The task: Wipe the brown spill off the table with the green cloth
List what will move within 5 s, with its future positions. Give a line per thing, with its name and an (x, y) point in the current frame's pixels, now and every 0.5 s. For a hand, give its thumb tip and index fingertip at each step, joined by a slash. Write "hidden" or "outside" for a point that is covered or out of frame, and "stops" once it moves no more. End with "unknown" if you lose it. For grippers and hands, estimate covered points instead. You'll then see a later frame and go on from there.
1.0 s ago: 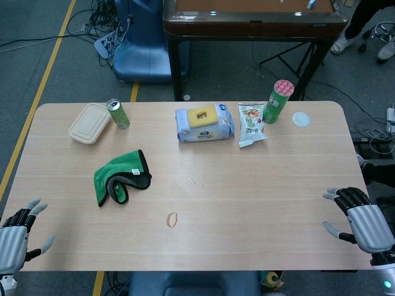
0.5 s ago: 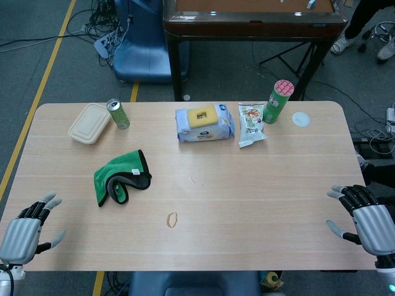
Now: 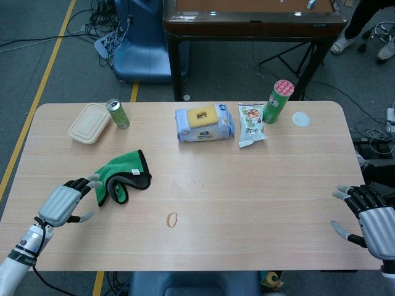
green cloth with black trim: (122, 176) (122, 176) (122, 176) (122, 179) (120, 189) (141, 212) (167, 231) (169, 232) (162, 214) (160, 209) (176, 230)
left robot hand: (94, 212)/(102, 184) (106, 196)/(120, 165) (108, 191)/(123, 162) (112, 193)/(125, 171) (117, 194)/(123, 184) (139, 212)/(147, 203) (165, 229)/(175, 223) (173, 227)/(182, 221) (165, 208)/(173, 202) (167, 212)/(175, 205) (182, 232)/(190, 226)
right robot hand: (332, 223)/(333, 194) (333, 224)/(335, 195) (334, 224)/(335, 195) (335, 223)/(336, 195) (337, 223)/(338, 195) (335, 222)/(336, 194) (336, 222)/(337, 194) (337, 222)/(338, 194) (339, 223)/(341, 195) stops

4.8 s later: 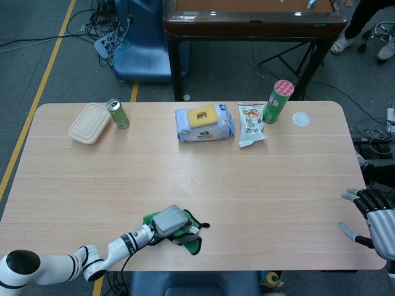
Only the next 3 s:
green cloth with black trim: (175, 229) (177, 232) (163, 205) (148, 180) (137, 169) stops
left robot hand: (181, 232)/(189, 226) (183, 232)/(191, 226) (163, 201)/(171, 193) (144, 176)/(151, 167) (134, 168)/(139, 149) (127, 175)/(129, 138) (85, 195)/(80, 157)
right robot hand: (339, 224)/(342, 195) (341, 223)/(343, 195) (340, 223)/(343, 195) (340, 223)/(343, 195) (339, 223)/(342, 195) (336, 221)/(337, 194) (322, 221)/(320, 193)

